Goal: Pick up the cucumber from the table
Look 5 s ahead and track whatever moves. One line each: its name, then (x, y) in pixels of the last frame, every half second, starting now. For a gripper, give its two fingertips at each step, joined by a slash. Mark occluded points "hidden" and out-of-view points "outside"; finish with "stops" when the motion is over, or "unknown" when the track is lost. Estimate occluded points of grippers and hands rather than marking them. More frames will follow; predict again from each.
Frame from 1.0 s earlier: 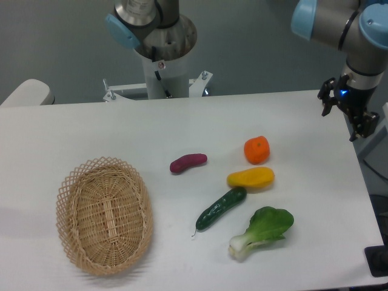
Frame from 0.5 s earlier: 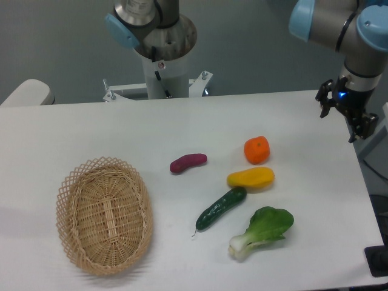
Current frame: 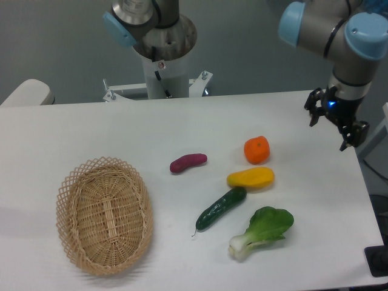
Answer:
dark green cucumber: (221, 208) (221, 208) (221, 208) (221, 208) (221, 208) (221, 208) (221, 208) (222, 209) (230, 212) (253, 195) (286, 171)
gripper: (341, 148)/(313, 126) (305, 162)/(277, 139) (259, 178)/(231, 158) (236, 197)/(208, 179) (229, 205)/(202, 188) (232, 212)/(205, 195) (233, 214)/(207, 197) (228, 210)/(216, 203) (235, 213)/(226, 208) (258, 196)/(249, 189) (295, 170)/(285, 163)

